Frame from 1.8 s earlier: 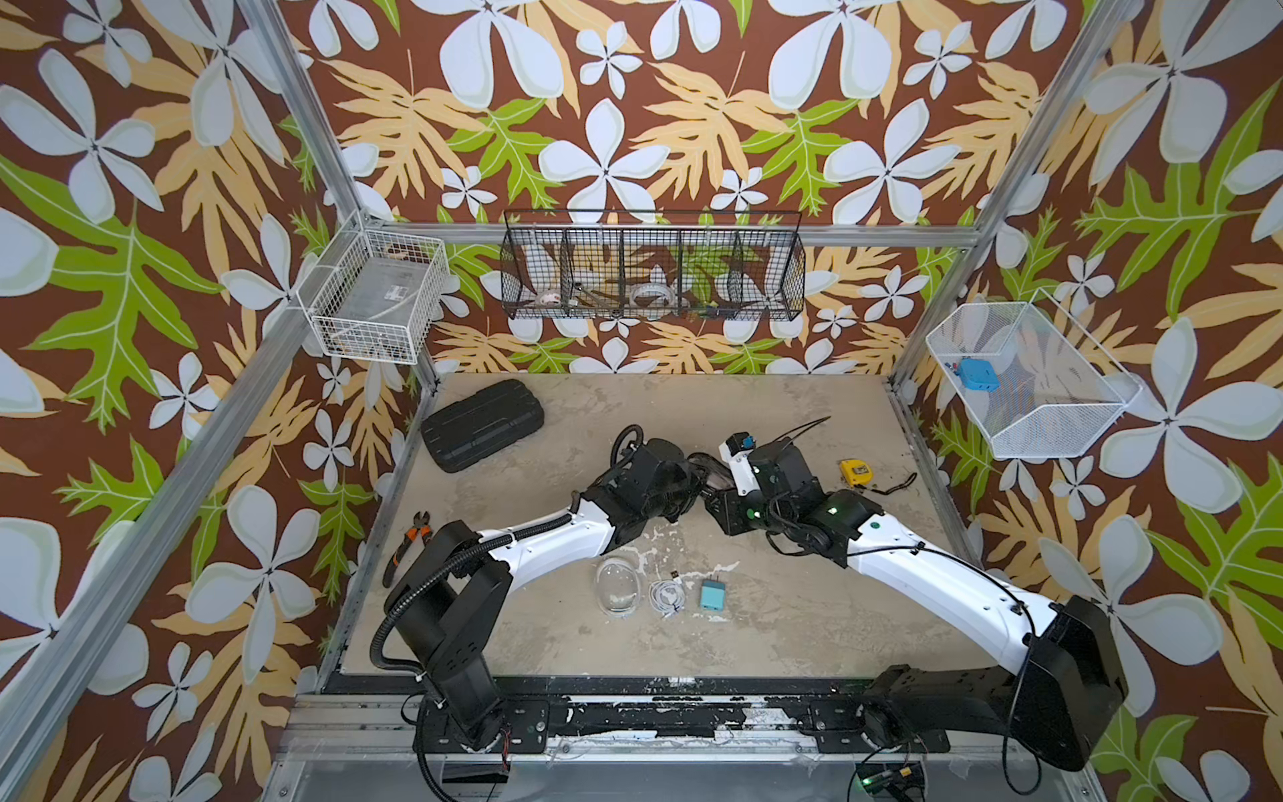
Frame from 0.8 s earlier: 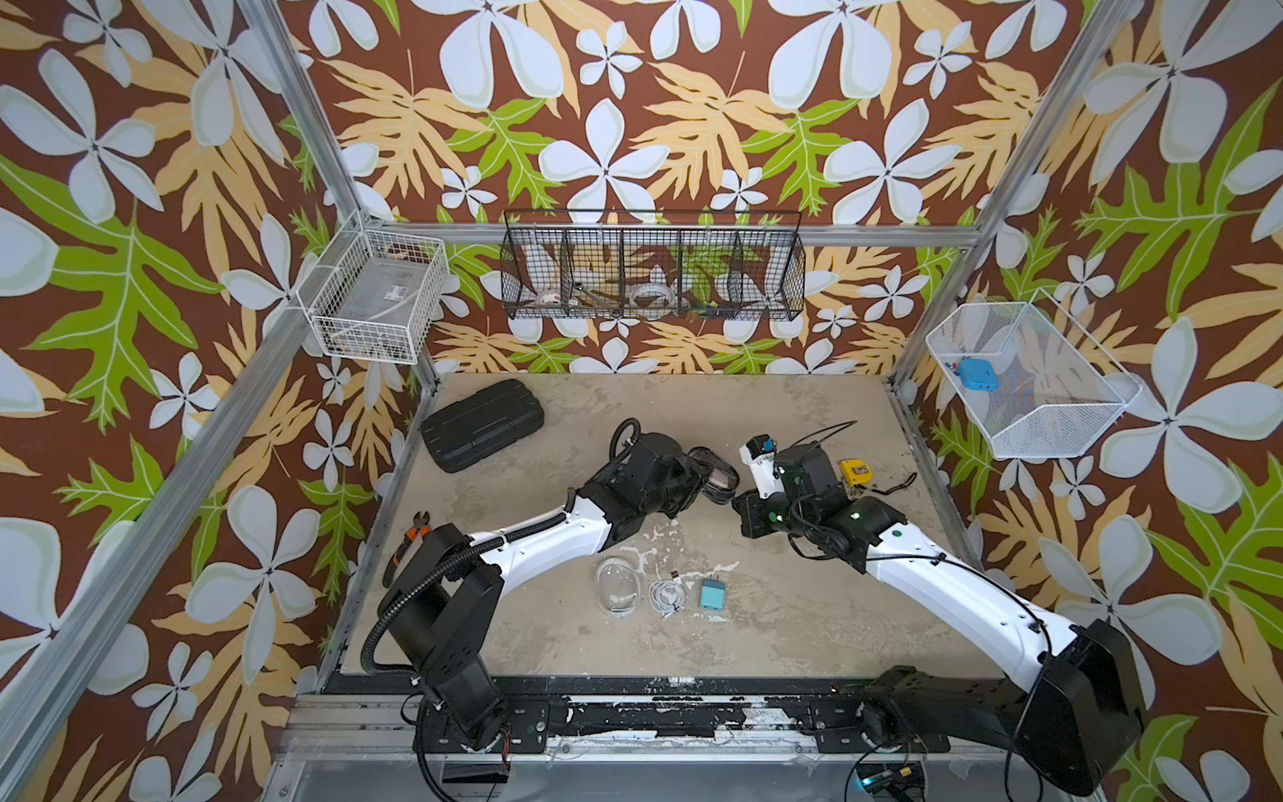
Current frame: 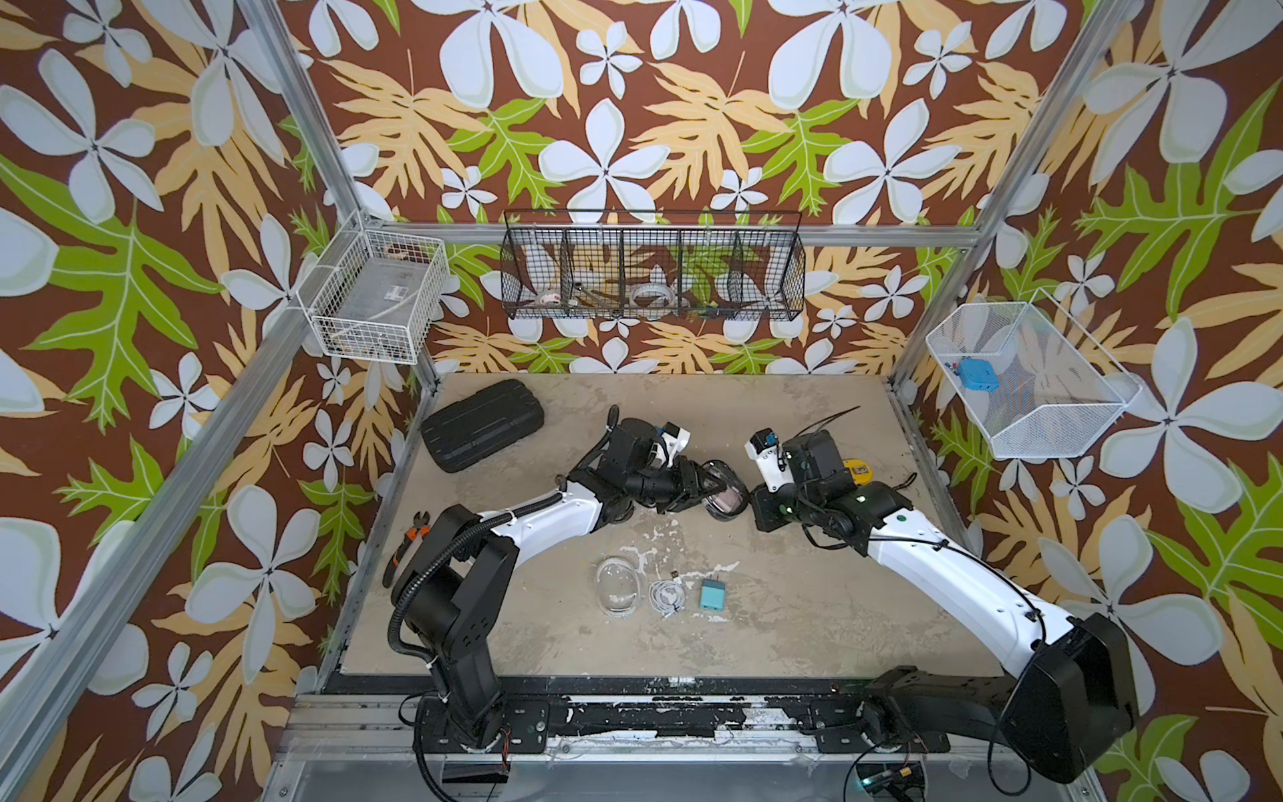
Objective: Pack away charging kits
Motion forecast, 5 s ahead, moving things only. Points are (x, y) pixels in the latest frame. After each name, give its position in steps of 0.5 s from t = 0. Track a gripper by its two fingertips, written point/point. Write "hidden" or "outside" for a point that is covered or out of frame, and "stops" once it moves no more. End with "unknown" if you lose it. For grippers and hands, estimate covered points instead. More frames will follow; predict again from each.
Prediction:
black-rimmed pouch with pink charger: (722, 489) (711, 514) (711, 537) (710, 523) (708, 504) (697, 482) (682, 464) stops
robot's left gripper: (717, 495)/(726, 488) (708, 514)/(716, 513) (708, 535)/(714, 539) (712, 537)/(716, 542) (695, 521)/(702, 528) (705, 490)/(705, 486) (683, 467)/(684, 463) stops
robot's right gripper: (751, 497)/(751, 497) (746, 498)/(766, 488) (719, 511)/(733, 500) (716, 524)/(717, 522) (715, 502)/(715, 502) (712, 474)/(712, 475) (720, 465)/(722, 467) (707, 495)/(719, 484) (699, 503)/(710, 491) (695, 502)/(704, 492) (694, 494)/(700, 488)

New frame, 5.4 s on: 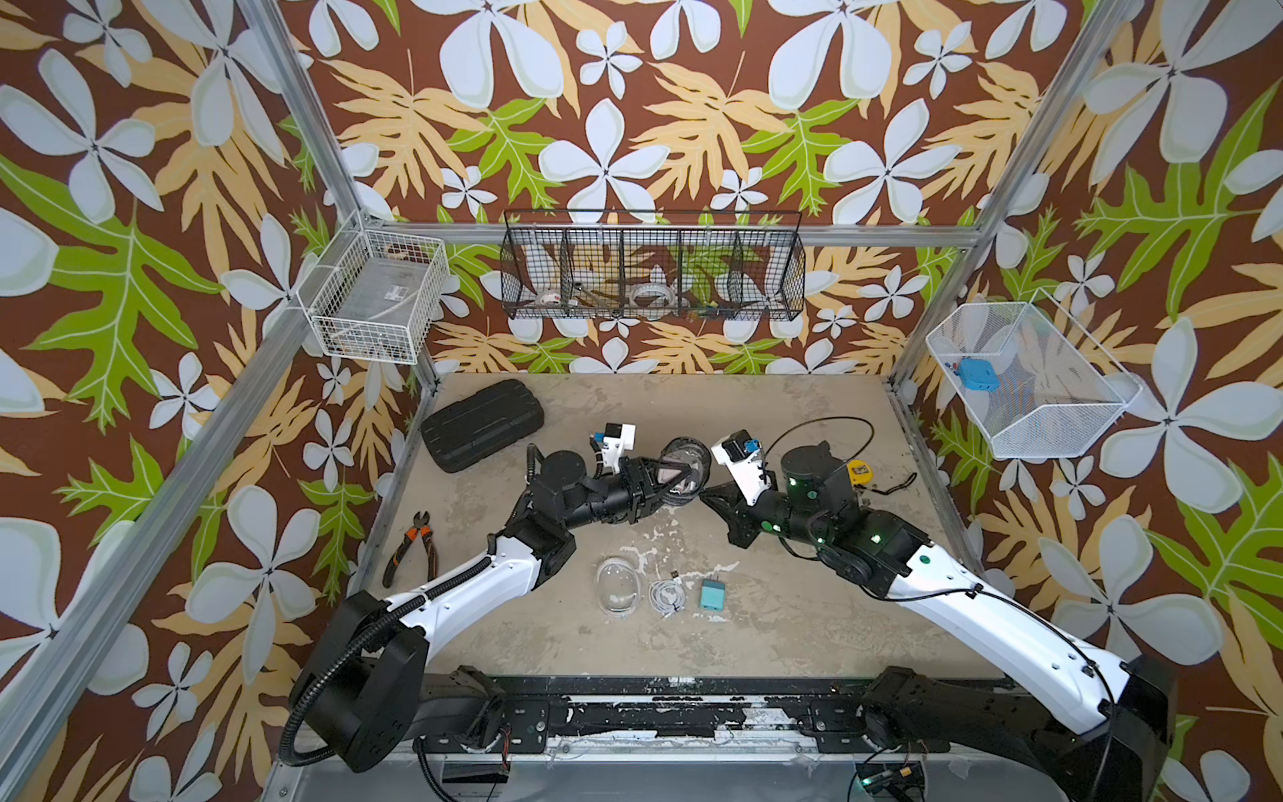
black-rimmed pouch with pink charger: (684, 469) (688, 485) (686, 503) (692, 533) (686, 525) (680, 518) (674, 507) (665, 484) stops
robot's left gripper: (687, 478)/(690, 470) (689, 497)/(693, 490) (682, 510)/(690, 509) (689, 535)/(695, 541) (688, 549)/(692, 556) (672, 543)/(677, 552) (676, 496)/(678, 495) (673, 481)/(675, 479) stops
robot's right gripper: (701, 494)/(702, 494) (714, 475)/(715, 475) (705, 481)/(722, 466) (698, 507)/(714, 488) (693, 527)/(694, 526) (692, 529)/(692, 528) (696, 495)/(696, 495) (693, 486)/(695, 488) (694, 502)/(704, 493) (689, 513)/(697, 502) (687, 513)/(692, 506)

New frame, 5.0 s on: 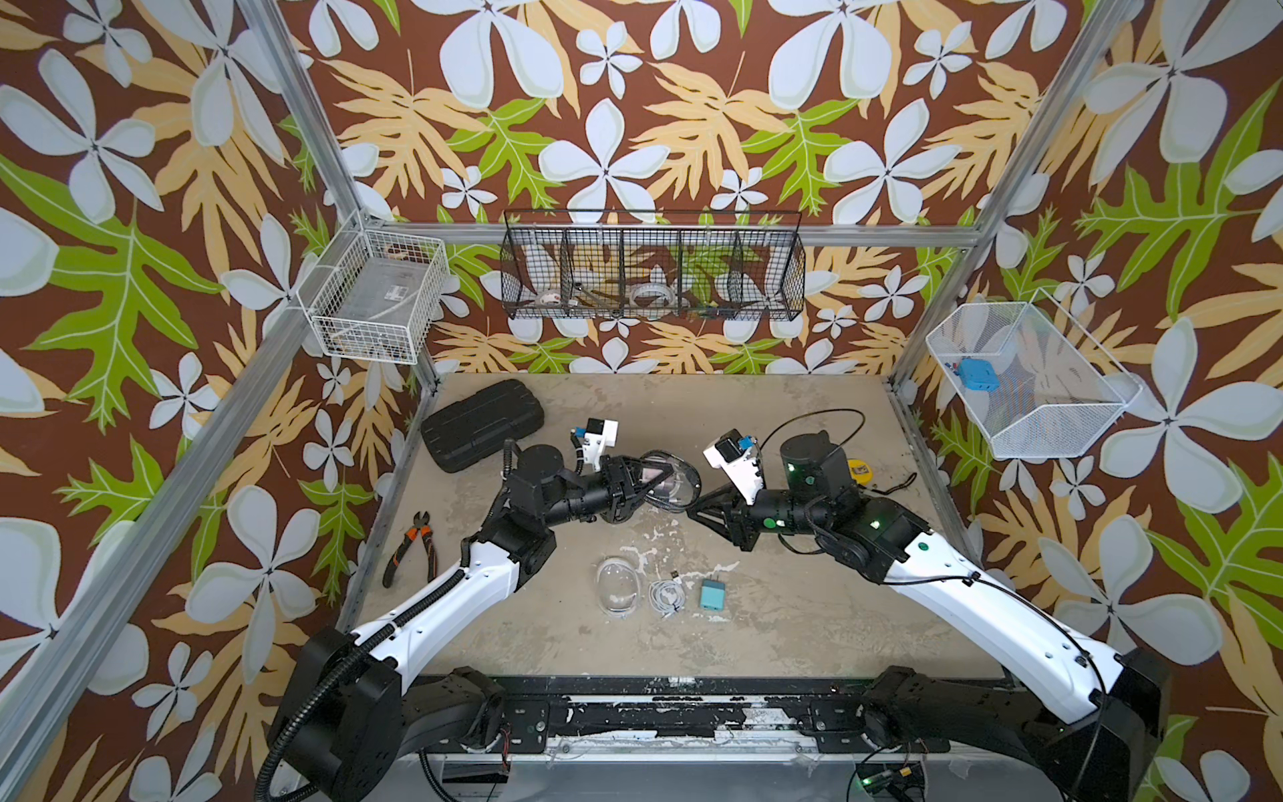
black-rimmed pouch with pink charger: (668, 481) (670, 481) (674, 483) (672, 494) (670, 505) (675, 525) (706, 520) (724, 514) (716, 510) stops
robot's left gripper: (669, 478)/(672, 470) (669, 477)/(672, 469) (673, 481)/(677, 474) (675, 496)/(679, 492) (670, 509)/(675, 507) (677, 540)/(681, 536) (698, 511)/(705, 508) (725, 513)/(734, 512) (699, 496)/(726, 498) (638, 509)/(671, 512) (602, 564)/(638, 566)
robot's right gripper: (687, 513)/(692, 506) (696, 507)/(697, 507) (709, 491)/(709, 490) (709, 494)/(709, 494) (700, 495)/(701, 494) (704, 466)/(704, 466) (738, 448)/(761, 436) (742, 478)/(771, 466) (744, 476)/(774, 465) (745, 484)/(776, 475) (743, 495)/(774, 488)

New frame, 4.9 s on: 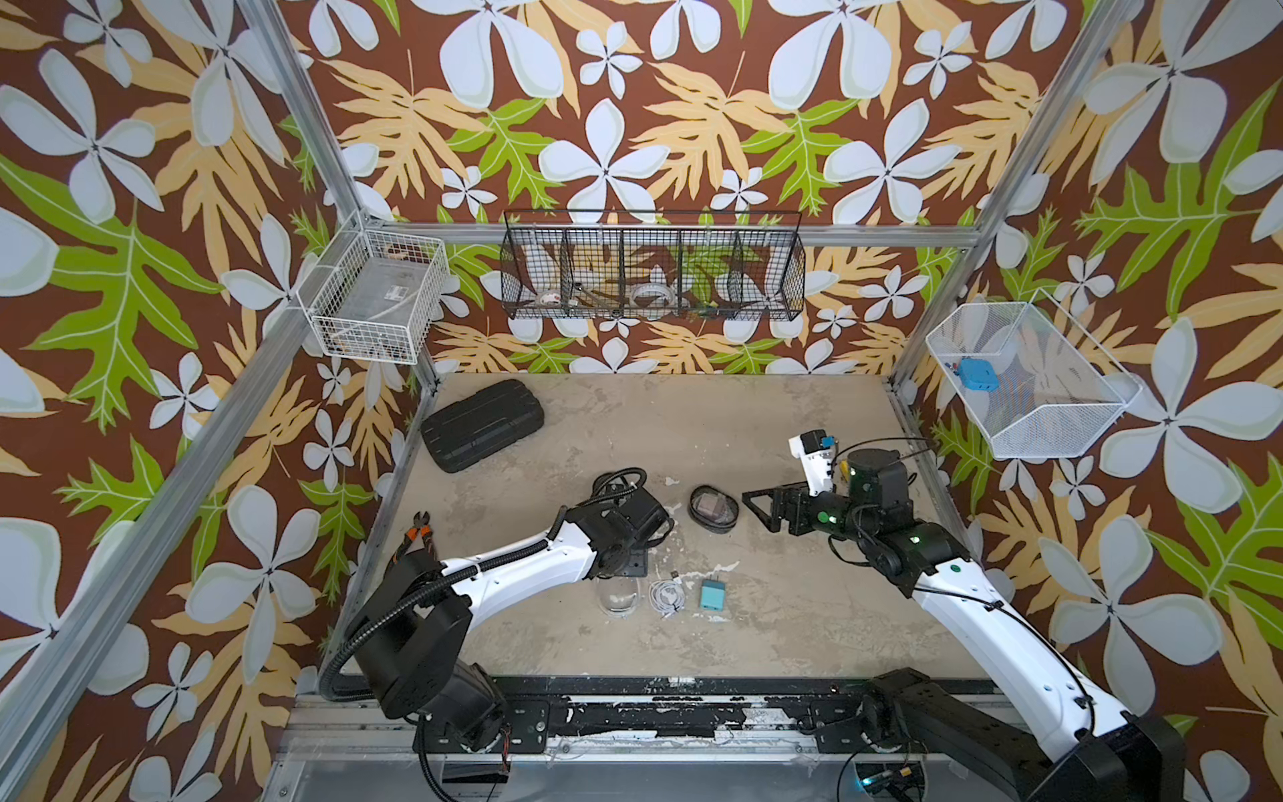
robot's left gripper: (599, 559)/(635, 559) (605, 583)/(641, 586) (613, 590)/(622, 591) (611, 594)/(614, 594) (622, 593)/(624, 593) (637, 589)/(639, 589) stops
robot's right gripper: (744, 497)/(775, 491) (742, 502)/(771, 494) (741, 505)/(769, 496) (726, 516)/(750, 506) (686, 581)/(699, 574) (674, 592)/(693, 587) (661, 596)/(678, 590) (667, 600)/(680, 594) (684, 592)/(684, 591) (669, 578)/(670, 577) (665, 589)/(666, 589)

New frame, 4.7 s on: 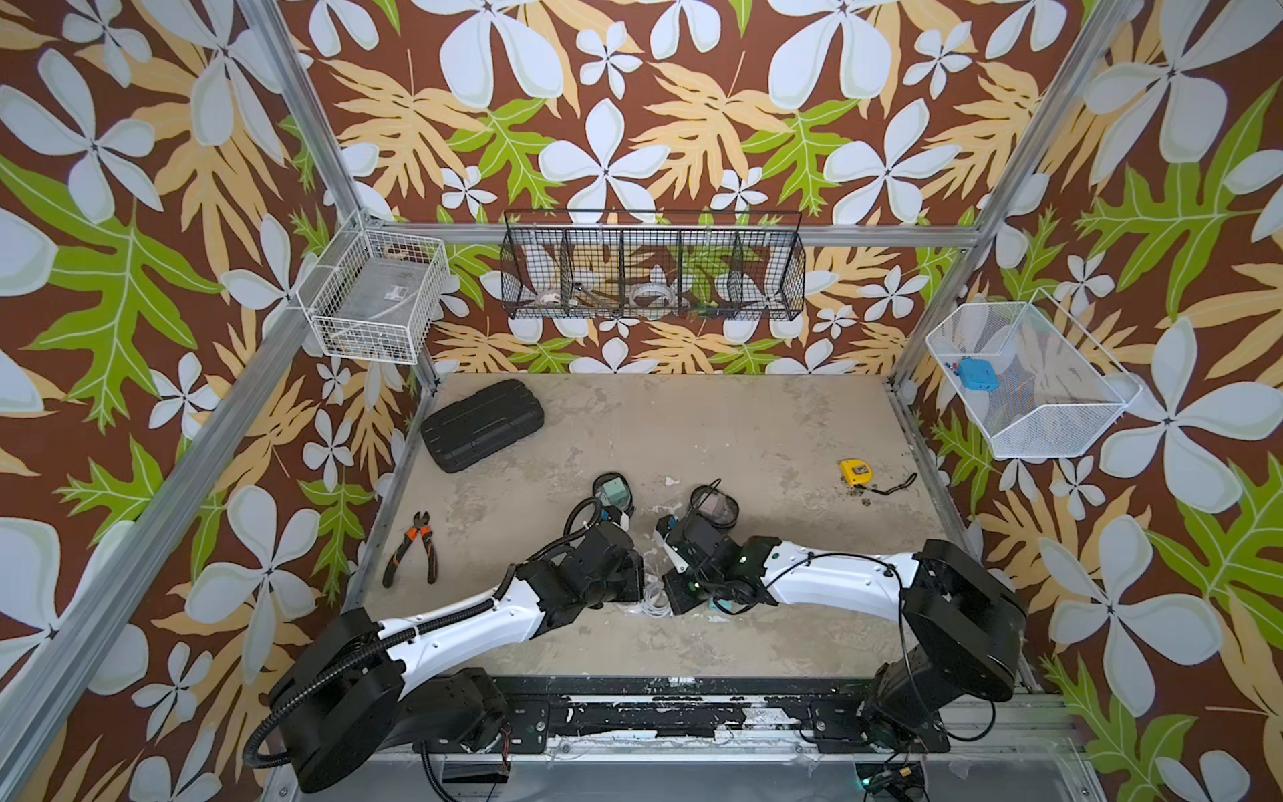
coiled white cable: (660, 595) (651, 595) (641, 595) (635, 599) (631, 597) (632, 596) (637, 594) (643, 590) (648, 585) stops
robot's right gripper: (668, 590)/(669, 590) (652, 580)/(653, 579) (644, 581)/(645, 580) (634, 585)/(634, 585) (628, 586)/(628, 586) (629, 592)/(634, 591) (638, 577)/(662, 570) (676, 568)/(713, 560) (703, 592)/(736, 588) stops

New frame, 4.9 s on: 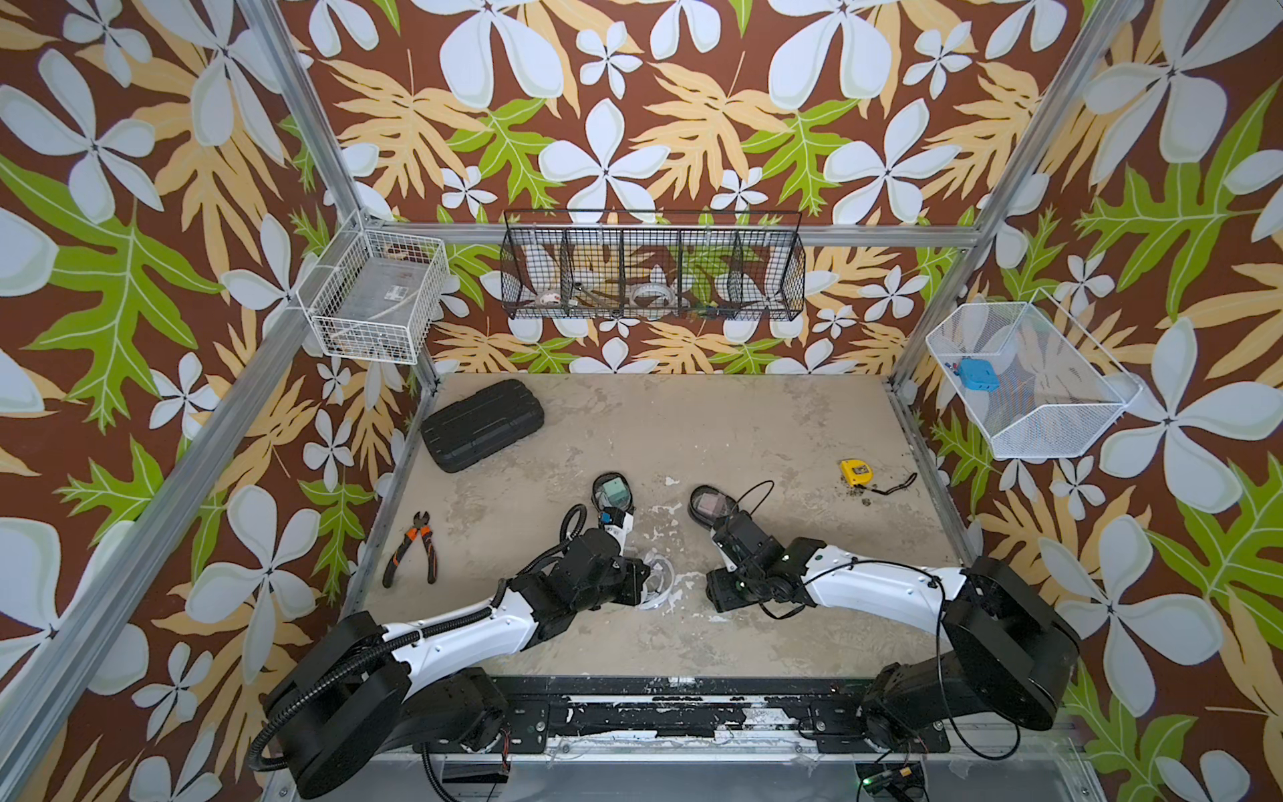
teal charger block: hidden hidden (678, 565) (664, 586) (655, 588) (651, 590) (648, 593) (648, 602) stops
robot's left gripper: (646, 571)/(648, 571) (646, 571)/(647, 571) (651, 571)/(652, 571) (651, 573)/(652, 573) (646, 580)/(647, 580) (643, 579)/(645, 579) (641, 578)/(643, 578) (643, 586)/(649, 586) (616, 583)/(644, 584) (618, 587)/(640, 589) (627, 593)/(641, 594)
robot's right gripper: (710, 594)/(736, 587) (714, 586)/(729, 581) (667, 566)/(681, 563) (660, 588)/(674, 585) (643, 587)/(656, 585) (642, 591)/(664, 586) (635, 600)/(652, 596) (640, 585)/(661, 577) (644, 582)/(662, 576) (655, 592)/(672, 587) (656, 594)/(666, 591)

